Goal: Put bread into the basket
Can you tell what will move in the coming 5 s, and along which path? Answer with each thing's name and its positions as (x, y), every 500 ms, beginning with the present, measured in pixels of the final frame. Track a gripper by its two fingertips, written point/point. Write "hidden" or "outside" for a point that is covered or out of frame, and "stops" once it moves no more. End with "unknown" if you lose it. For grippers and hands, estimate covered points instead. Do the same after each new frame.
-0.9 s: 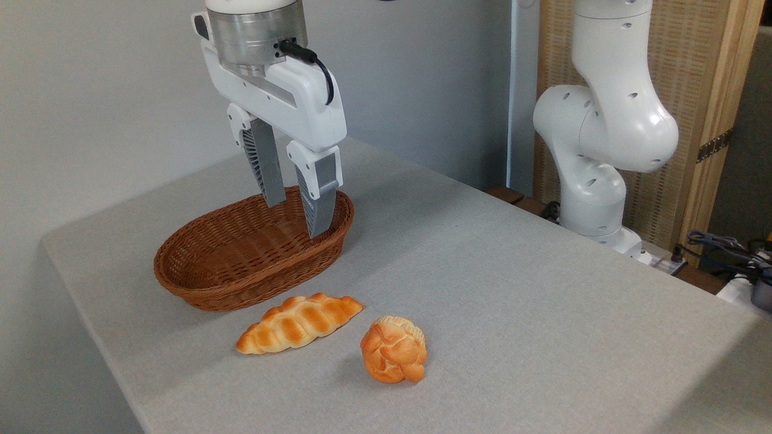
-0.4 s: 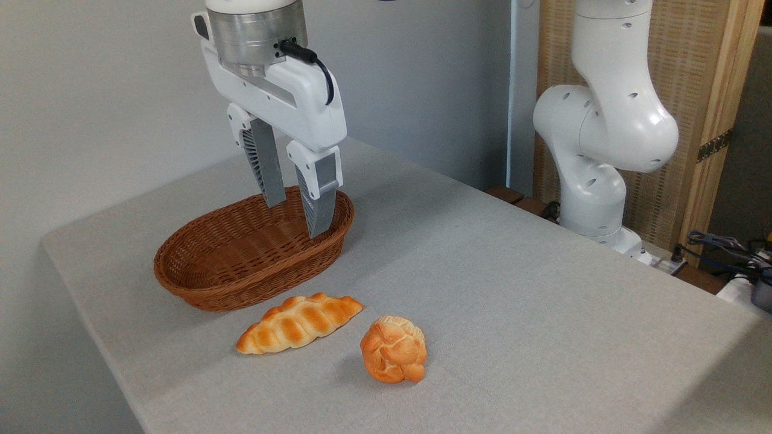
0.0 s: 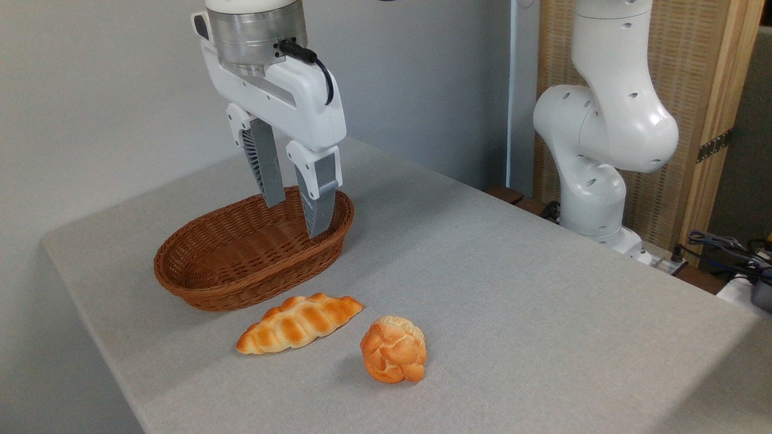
long golden croissant: (298, 323) (298, 323) (298, 323) (298, 323) (298, 323) (298, 323) (287, 314) (270, 300) (253, 282) (237, 251) (221, 221)
robot gripper: (276, 203)/(320, 235) (250, 213)/(288, 245) (255, 253)/(284, 285) (271, 290)/(295, 321) (279, 303)/(298, 332) (283, 310)/(299, 337) (274, 303)/(288, 328) (257, 285)/(270, 309) (241, 264)/(253, 288) (226, 237)/(239, 258) (211, 209)/(224, 228)

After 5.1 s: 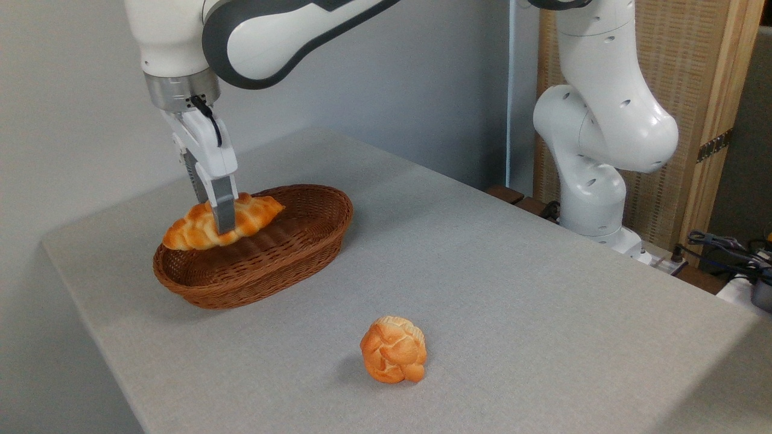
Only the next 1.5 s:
long golden croissant: (222, 222) (224, 254) stops
robot gripper: (210, 209)/(227, 233) (206, 207)/(229, 237) (227, 204)/(263, 233) (260, 209)/(302, 239)

